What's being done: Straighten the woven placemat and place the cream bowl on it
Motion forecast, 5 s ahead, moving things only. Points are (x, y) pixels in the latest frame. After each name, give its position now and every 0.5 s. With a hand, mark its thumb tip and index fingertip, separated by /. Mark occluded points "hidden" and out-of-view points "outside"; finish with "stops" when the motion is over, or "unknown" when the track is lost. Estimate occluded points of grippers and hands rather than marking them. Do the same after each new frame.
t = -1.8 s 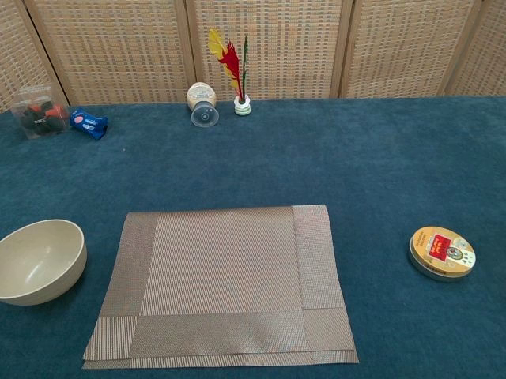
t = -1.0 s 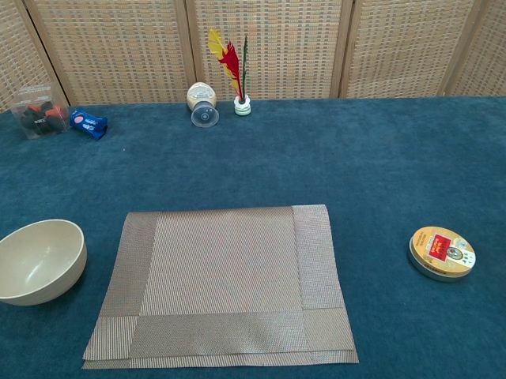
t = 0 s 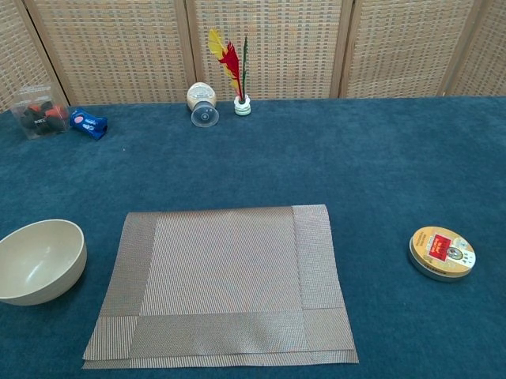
cream bowl: (37, 261) (37, 261) (44, 256) (38, 242) (56, 161) (78, 139) (98, 137) (93, 148) stops
left robot hand: outside outside (4, 289)/(6, 275) (4, 282)/(5, 276) (32, 196)/(32, 189) (56, 168)/(57, 161) (77, 159)/(80, 151) (75, 163)/(79, 149) (72, 173)/(91, 129) (65, 171)/(96, 102) (53, 233)/(97, 157)

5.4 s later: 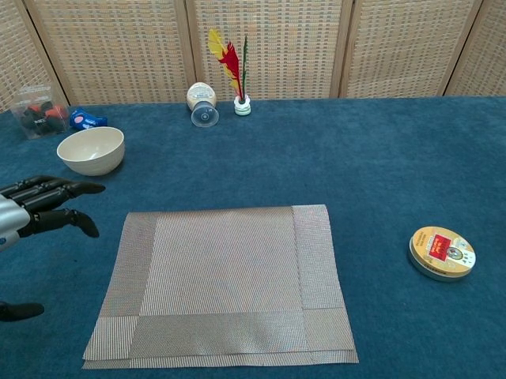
woven placemat: (225, 287) (225, 287) (225, 287) (225, 287) (225, 287) (227, 286) (229, 284) (229, 283) (229, 283) (229, 283) (221, 263)
left robot hand: (43, 309)/(97, 235) (58, 346)/(111, 272) (75, 354)/(129, 283) (86, 361)/(139, 292) (87, 365)/(141, 298) (102, 347)/(147, 291) (117, 325)/(143, 295) (120, 311)/(131, 306) (115, 279)/(122, 285) (109, 235)/(117, 244) (124, 114)/(132, 119)

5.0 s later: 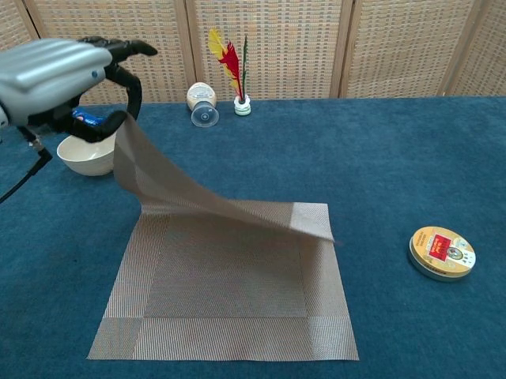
woven placemat: (221, 263) (225, 249) (227, 251) (227, 251) (227, 251) (227, 251) (227, 251) (227, 251) (227, 251) (227, 251) (224, 247)
left robot hand: (124, 114)/(132, 119) (128, 108)/(147, 72) (111, 120)/(136, 47) (83, 123)/(110, 32) outside outside outside outside outside outside outside
right robot hand: outside outside outside outside outside (488, 310)/(447, 185) (425, 362)/(361, 229) (388, 364)/(336, 238) (354, 369)/(311, 246) (349, 364)/(308, 249) (337, 336)/(305, 241)

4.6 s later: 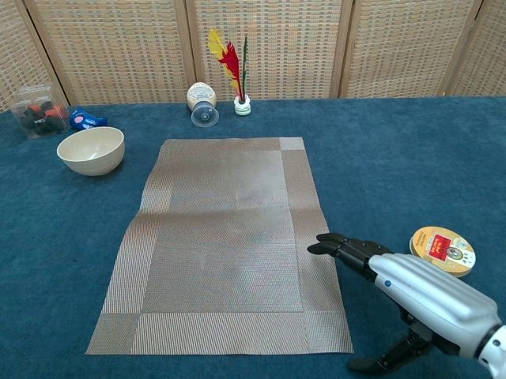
woven placemat: (227, 251) (224, 246) (222, 244) (221, 245) (221, 245) (221, 246) (221, 246) (246, 239) (323, 231) (381, 227) (388, 221)
right robot hand: (349, 364)/(308, 249) (335, 331)/(305, 240) (328, 307)/(308, 249) (333, 301)/(323, 281) (333, 303)/(327, 285) (331, 308)/(330, 297) (332, 304)/(334, 299) (378, 262)/(380, 257) outside outside outside

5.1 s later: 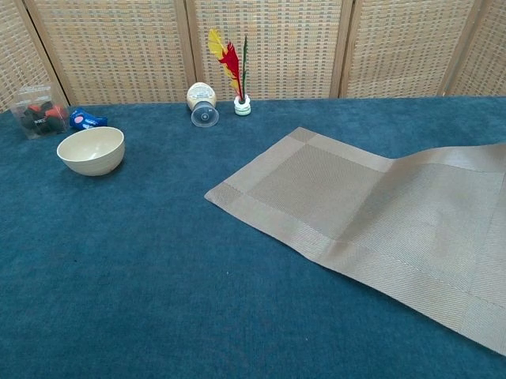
left robot hand: outside outside (0, 154)/(24, 60) (111, 167)/(156, 81) (176, 175)/(218, 116) (196, 198)/(239, 142) (205, 207)/(249, 154) (213, 203)/(251, 162) (223, 190)/(255, 158) (225, 182)/(253, 157) (228, 177)/(241, 168)

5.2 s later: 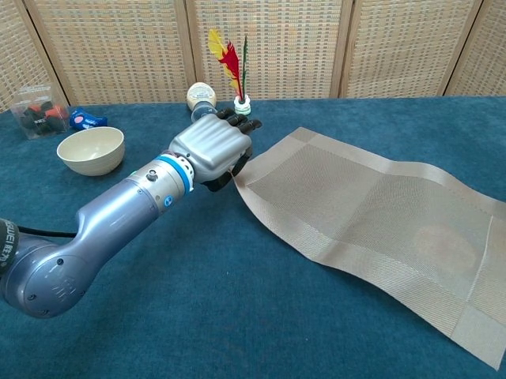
woven placemat: (383, 227) (379, 227) (349, 244) (318, 261) (306, 271) (297, 277) (291, 281) stops
left robot hand: (230, 174)/(234, 174) (225, 169)/(228, 169) (183, 211)/(188, 211) (138, 261)/(144, 261) (122, 296)/(128, 296) (102, 316)/(139, 293) (56, 291)/(121, 231) (15, 228)/(69, 156) (22, 165)/(41, 120) (60, 173)/(74, 141) (72, 174)/(83, 146)

